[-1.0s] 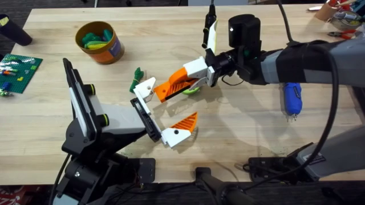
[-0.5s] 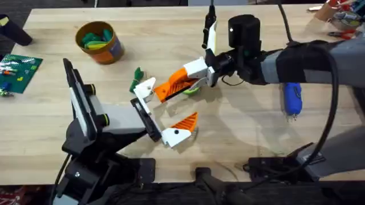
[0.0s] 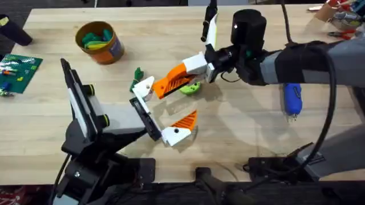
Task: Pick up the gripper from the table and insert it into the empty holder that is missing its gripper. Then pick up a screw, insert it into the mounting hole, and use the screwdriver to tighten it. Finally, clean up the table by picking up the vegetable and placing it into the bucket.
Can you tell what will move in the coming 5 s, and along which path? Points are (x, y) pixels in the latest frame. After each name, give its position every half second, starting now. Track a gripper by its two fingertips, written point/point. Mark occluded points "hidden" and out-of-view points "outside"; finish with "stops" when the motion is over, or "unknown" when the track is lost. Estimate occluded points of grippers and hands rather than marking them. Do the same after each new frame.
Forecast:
orange gripper finger: (169, 87) (167, 87) (166, 87) (165, 87) (165, 88) (165, 88) (165, 88) (163, 89) (161, 89) (162, 92) (164, 96)
left gripper: (197, 110)/(179, 80) (196, 109)/(178, 79) (195, 108)/(178, 79) (194, 108)/(177, 79) (194, 109)/(177, 79) (194, 110)/(178, 80) (194, 110)/(178, 81) (194, 110)/(178, 81) (194, 109)/(178, 82) (195, 113)/(180, 85) (199, 120)/(183, 91)
right gripper: (167, 78)/(169, 86) (164, 78)/(167, 86) (162, 78)/(166, 86) (160, 79)/(164, 86) (160, 79)/(163, 86) (160, 79)/(163, 86) (159, 79)/(162, 87) (156, 79)/(160, 87) (153, 80)/(157, 88) (149, 84)/(154, 93) (144, 91)/(150, 101)

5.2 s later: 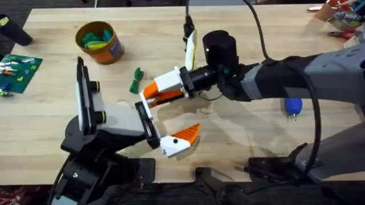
orange gripper finger: (165, 98) (171, 102) (173, 103) (173, 103) (173, 103) (173, 103) (171, 101) (170, 100) stops
left gripper: (200, 123)/(184, 93) (202, 134)/(190, 101) (203, 138)/(192, 104) (203, 138)/(193, 105) (203, 138)/(193, 105) (203, 138)/(193, 105) (203, 136)/(191, 102) (202, 133)/(190, 100) stops
right gripper: (143, 94)/(148, 104) (161, 88)/(168, 102) (179, 94)/(184, 106) (192, 103)/(195, 109) (186, 96)/(190, 103) (179, 99)/(182, 104) (176, 97)/(180, 103) (174, 95)/(177, 101) (172, 93)/(175, 100) stops

